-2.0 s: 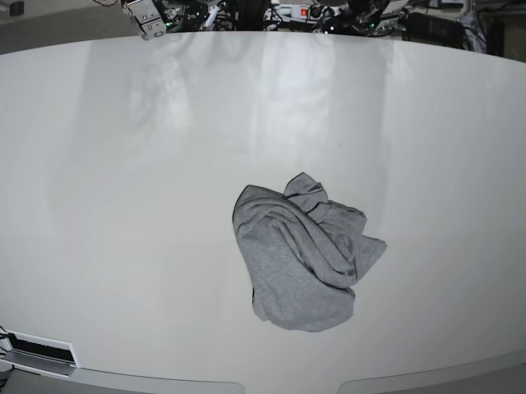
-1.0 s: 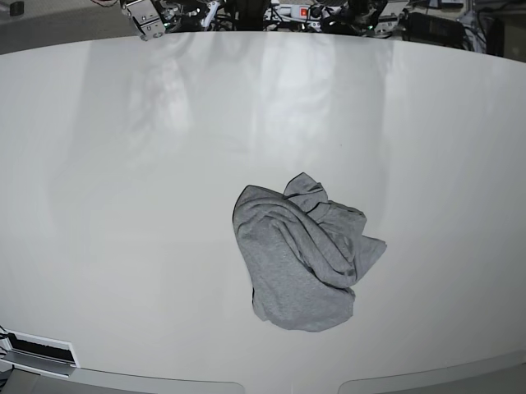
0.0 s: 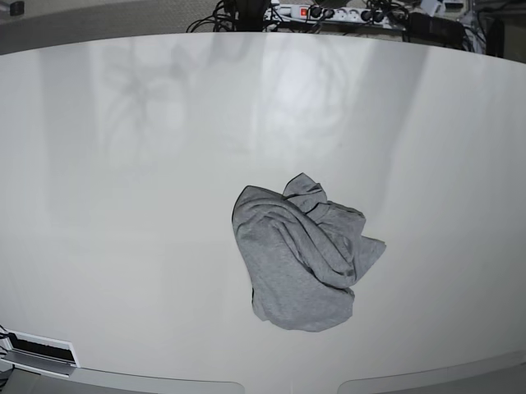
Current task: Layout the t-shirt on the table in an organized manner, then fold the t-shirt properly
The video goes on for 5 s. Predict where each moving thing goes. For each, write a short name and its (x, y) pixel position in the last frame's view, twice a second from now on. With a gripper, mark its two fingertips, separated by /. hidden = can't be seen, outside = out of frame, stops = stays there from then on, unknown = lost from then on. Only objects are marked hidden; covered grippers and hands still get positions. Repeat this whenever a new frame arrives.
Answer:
gray t-shirt: (302, 254) (302, 254) (302, 254) (302, 254) (302, 254) (302, 254) (303, 255) (301, 258) (294, 264) (308, 302) (339, 332)
robot's left gripper: outside (472, 40)/(471, 40) (475, 117)/(475, 117) (396, 194)/(396, 194) (374, 242)/(358, 215) (350, 230)/(350, 230) (363, 245)/(352, 222) (351, 225)/(351, 223) (332, 281)/(331, 279) outside outside
robot's right gripper: outside outside (130, 88)/(129, 89) (161, 94)/(159, 95) (158, 84)/(157, 85) (160, 85)/(158, 86) (160, 82)/(158, 83) (160, 83)/(159, 84) (154, 83)/(152, 84) (132, 93)/(131, 94) (133, 95)/(131, 96)

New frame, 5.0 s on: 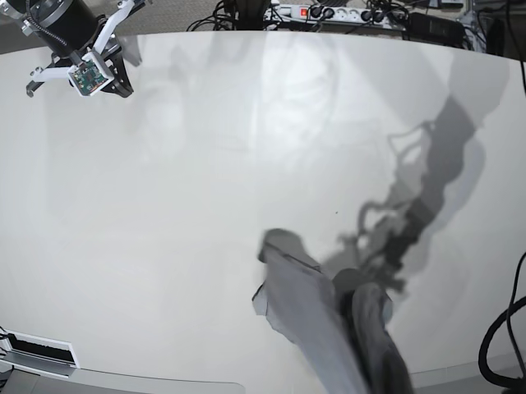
gray t-shirt: (339, 332) (337, 316) (306, 294) (296, 286) (302, 287) (306, 287) (296, 289) (242, 304) (228, 307) (245, 300) (241, 302)
robot's left gripper: outside outside (259, 366)/(258, 364) (228, 362)/(227, 360) (244, 386)/(243, 384) (250, 386)/(249, 384) outside outside outside outside outside
robot's right gripper: (133, 95)/(131, 96) (149, 91)/(147, 92) (156, 114)/(140, 125) (244, 165)/(218, 184) (281, 261)/(253, 275) (313, 276)/(286, 290) (277, 305)/(274, 307) (166, 365)/(162, 367) (187, 360)/(183, 362) (197, 344)/(189, 351) (287, 252)/(262, 274)

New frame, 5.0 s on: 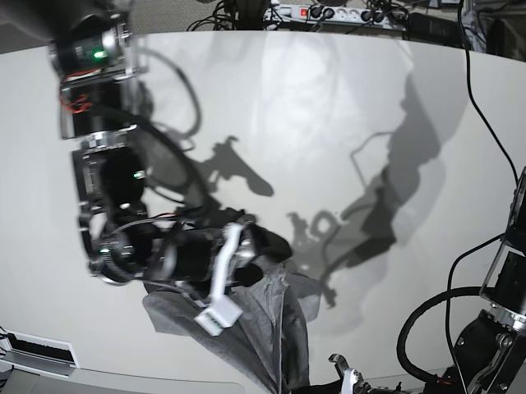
gray t-shirt: (241, 302) (241, 302) (246, 305) (247, 321) (267, 337) (277, 324) (279, 323) (270, 331) (253, 343) (210, 334) (175, 326)
robot's right gripper: (287, 252)/(262, 274) (280, 278)/(247, 294) (262, 312)/(259, 314) (191, 354)/(188, 355) outside outside (258, 331)/(233, 343) (265, 353)/(262, 355) outside outside outside

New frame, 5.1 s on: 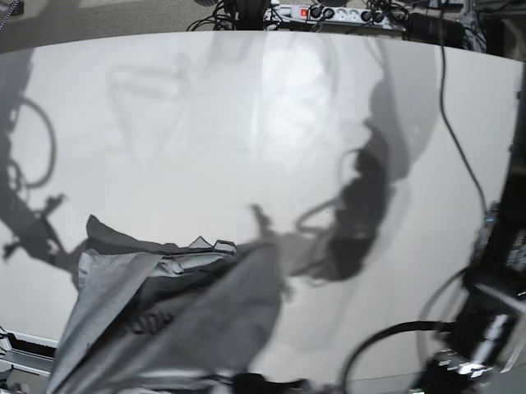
gray t-shirt: (168, 324) (158, 289) (147, 253) (145, 246) (145, 246) (145, 246) (145, 246) (143, 248) (139, 248) (134, 247) (129, 242)
robot's left gripper: (254, 385)/(253, 384) (90, 342)/(89, 341) (116, 356)/(94, 333) (236, 392)/(210, 374) (377, 391)/(352, 382) (409, 385)/(385, 377) (414, 383)/(390, 376) (411, 385)/(387, 377) (400, 370)/(378, 360) (384, 354)/(364, 342) (302, 327)/(282, 308)
robot's right gripper: outside (36, 385)/(28, 391) outside (175, 349)/(156, 364) (179, 301)/(152, 314) (169, 284)/(142, 295) (162, 258)/(141, 264) (129, 312)/(126, 314) (41, 299)/(39, 300) outside (10, 179)/(9, 179)

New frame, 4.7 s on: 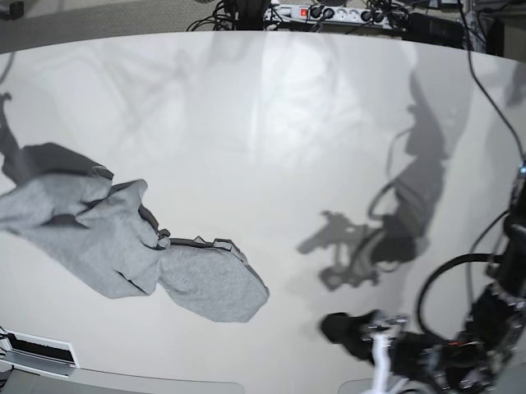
gray t-shirt: (131, 247) (127, 238) (126, 236) (126, 236) (126, 236) (126, 236) (126, 236) (126, 236) (126, 236) (126, 236) (128, 231)
robot's left gripper: (352, 336)/(333, 323) (314, 332)/(287, 316) (313, 297)/(285, 289) (255, 317)/(226, 305) (226, 309)/(226, 308) (249, 281)/(249, 281) (256, 249)/(256, 249) (255, 274)/(232, 266) (246, 277)/(246, 277) (241, 268)/(241, 268) (213, 265)/(212, 265)
robot's right gripper: outside (10, 180)/(9, 180) (10, 180)/(9, 181) (10, 180)/(9, 180) (10, 180)/(9, 180) (10, 180)/(9, 181) (10, 180)/(9, 180) (10, 180)/(9, 180) (9, 181)/(7, 181) (6, 182)/(5, 182) outside

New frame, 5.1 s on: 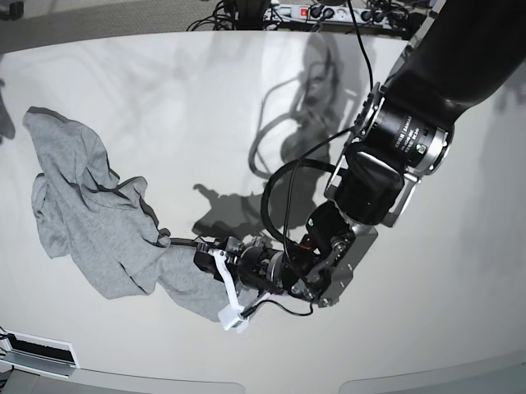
gray t-shirt: (129, 229) (129, 229) (129, 229) (143, 223) (194, 203) (213, 195) (212, 195) (213, 196) (216, 198) stops
robot's left gripper: (209, 260)/(209, 260) (207, 271)/(207, 271) (268, 297)/(267, 297) (345, 314)/(345, 314) (352, 311)/(352, 311) (356, 270)/(350, 270) (383, 225)/(364, 230) (361, 244)/(361, 244) (378, 282)/(377, 283) (379, 280)/(378, 280) (378, 272)/(378, 272)
robot's right gripper: outside (50, 216)/(50, 216) (124, 272)/(123, 272) (177, 240)/(176, 240) (234, 191)/(233, 191) (251, 236)/(250, 236) (179, 267)/(178, 267) (117, 277)/(117, 277) (116, 181)/(115, 181) (109, 113)/(106, 115) (105, 134)/(79, 147)

